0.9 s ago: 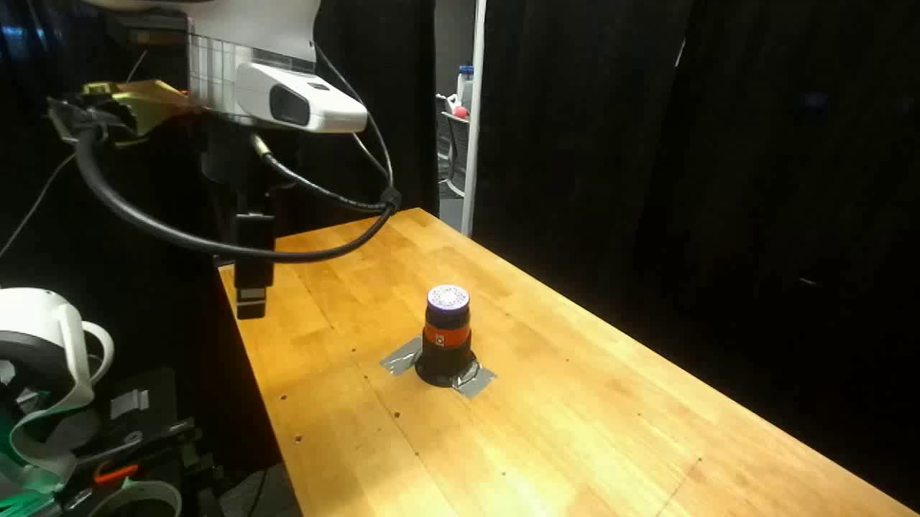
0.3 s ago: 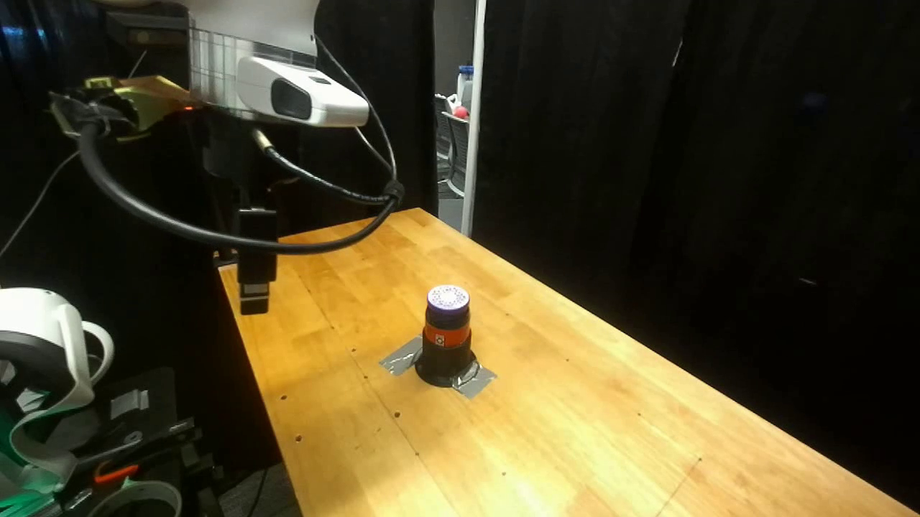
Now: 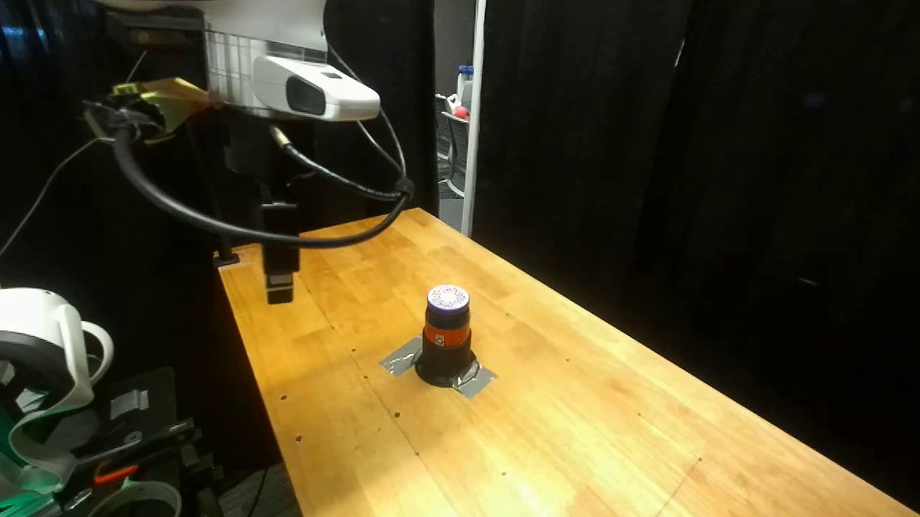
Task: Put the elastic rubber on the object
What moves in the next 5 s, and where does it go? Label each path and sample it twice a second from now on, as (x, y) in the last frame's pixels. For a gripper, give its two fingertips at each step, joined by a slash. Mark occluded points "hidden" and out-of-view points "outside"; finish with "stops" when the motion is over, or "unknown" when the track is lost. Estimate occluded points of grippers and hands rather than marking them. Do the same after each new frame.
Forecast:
thin elastic rubber band: (279, 284) (365, 257) (443, 267) (467, 291) (460, 303) (445, 307) (431, 316) (428, 322) (435, 322) (443, 319) (446, 317)
gripper: (283, 300)/(276, 259) (378, 263)/(363, 236) (452, 284)/(434, 256) (477, 312)/(457, 281) (469, 327)/(447, 294) (455, 330)/(431, 295) (440, 343)/(418, 306) (426, 348)/(410, 317) (413, 348)/(410, 338) (420, 333)/(420, 328) (420, 325)/(419, 319)

